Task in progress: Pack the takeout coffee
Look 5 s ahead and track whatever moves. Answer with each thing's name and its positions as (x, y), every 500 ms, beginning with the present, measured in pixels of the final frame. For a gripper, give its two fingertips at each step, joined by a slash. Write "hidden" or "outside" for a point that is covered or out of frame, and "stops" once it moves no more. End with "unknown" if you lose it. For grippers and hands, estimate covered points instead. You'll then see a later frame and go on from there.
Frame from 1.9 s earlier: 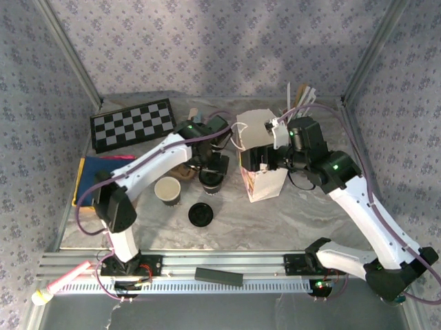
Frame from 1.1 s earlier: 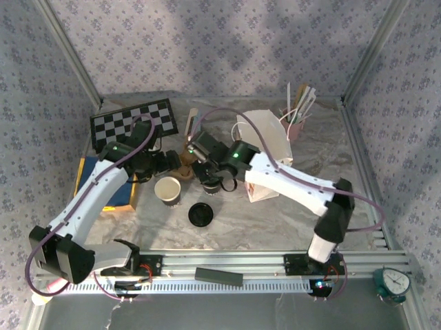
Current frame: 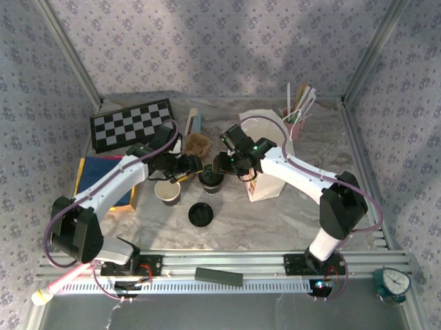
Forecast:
robot's left gripper: (187, 176)/(201, 170) (193, 178)/(206, 173) (193, 179)/(206, 175) (194, 180)/(206, 175) (191, 172)/(203, 166) (196, 174)/(206, 169) stops
robot's right gripper: (217, 168)/(229, 170) (216, 171)/(227, 172) (216, 173)/(227, 174) (216, 174)/(226, 175) (216, 174)/(226, 175) (216, 174)/(226, 175) (216, 174)/(226, 175) (215, 174)/(227, 175) (214, 178)/(228, 178) stops

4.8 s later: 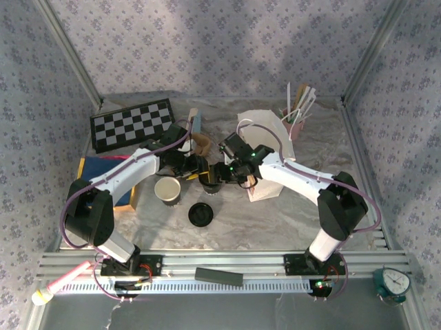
robot's left gripper: (197, 176)/(206, 173) (198, 177)/(207, 173) (198, 177)/(207, 173) (199, 178)/(208, 174) (199, 178)/(208, 174) (197, 176)/(206, 171) (196, 172)/(205, 167) (197, 174)/(206, 170) (194, 176)/(205, 172) (196, 182)/(207, 178) (197, 186)/(207, 183)
robot's right gripper: (213, 180)/(226, 180) (214, 181)/(226, 181) (214, 181)/(226, 181) (218, 172)/(231, 173) (216, 168)/(227, 170) (216, 170)/(225, 171) (215, 171)/(224, 172) (215, 171)/(224, 172) (216, 172)/(227, 173) (218, 176)/(228, 176) (218, 180)/(228, 180)

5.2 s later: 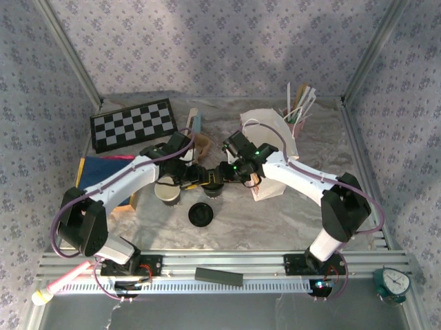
brown pulp cup carrier: (192, 156) (192, 156) (191, 156) (190, 157) (190, 157) (190, 155) (187, 152) (187, 151) (187, 149) (187, 145) (187, 141)
robot's left gripper: (197, 186)/(207, 183) (194, 181)/(207, 178) (175, 164)/(194, 154) (166, 158)/(178, 154) (165, 161)/(175, 160) (171, 163)/(175, 162) (173, 160)/(175, 159) (177, 162)/(177, 162) (177, 160)/(177, 159) (178, 154)/(178, 154) (178, 154)/(178, 154)
robot's right gripper: (218, 180)/(228, 180) (217, 177)/(229, 176) (208, 165)/(230, 163) (205, 156)/(231, 154) (206, 158)/(232, 155) (208, 156)/(233, 154) (208, 157)/(233, 155) (208, 159)/(233, 157) (207, 158)/(232, 156) (203, 156)/(228, 153) (192, 155)/(210, 154)

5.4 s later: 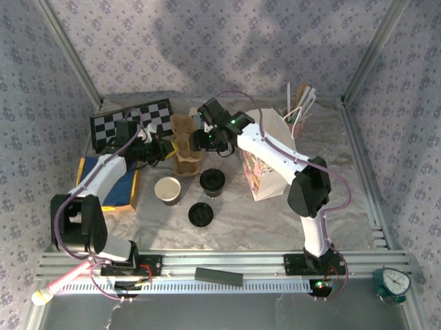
brown pulp cup carrier: (186, 138) (187, 130) (188, 129) (190, 128) (190, 128) (191, 127) (191, 126) (192, 125) (193, 123) (200, 115) (225, 99)
robot's left gripper: (176, 150)/(176, 149) (176, 145)/(177, 144) (177, 144)/(177, 144) (178, 144)/(178, 144) (179, 144)/(179, 144) (173, 147)/(178, 142) (179, 148)/(185, 145) (182, 152)/(185, 150) (183, 149)/(187, 146) (178, 136)/(191, 129) (178, 125)/(190, 118)
robot's right gripper: (194, 147)/(209, 147) (198, 135)/(210, 136) (198, 137)/(208, 138) (198, 137)/(205, 138) (200, 136)/(203, 137) (203, 135)/(203, 135) (201, 135)/(202, 135) (203, 134)/(204, 134) (205, 131)/(206, 131) (212, 126)/(213, 126) (237, 111)/(238, 111)

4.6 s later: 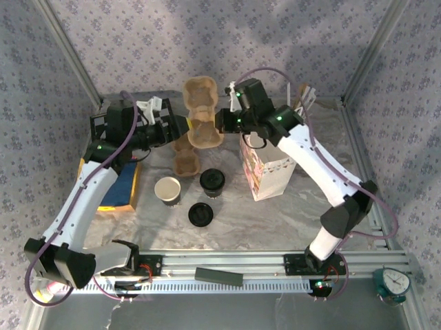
brown pulp cup carrier: (203, 112) (230, 96) (261, 108) (279, 117) (276, 122) (268, 129) (270, 126) (271, 130) (271, 136) (271, 141) (271, 146)
robot's left gripper: (178, 132)/(190, 125) (181, 124)/(194, 117) (217, 125)/(230, 122) (242, 128)/(252, 128) (237, 133)/(240, 133) (237, 135)/(238, 135) stops
robot's right gripper: (217, 122)/(218, 122) (245, 108)/(246, 108) (287, 116)/(288, 117) (293, 129)/(295, 129) (289, 132)/(291, 132) (281, 138)/(283, 138) (283, 135)/(285, 135) (284, 138)/(285, 138) (280, 144)/(282, 144) (287, 150)/(288, 150) (284, 156)/(286, 155)

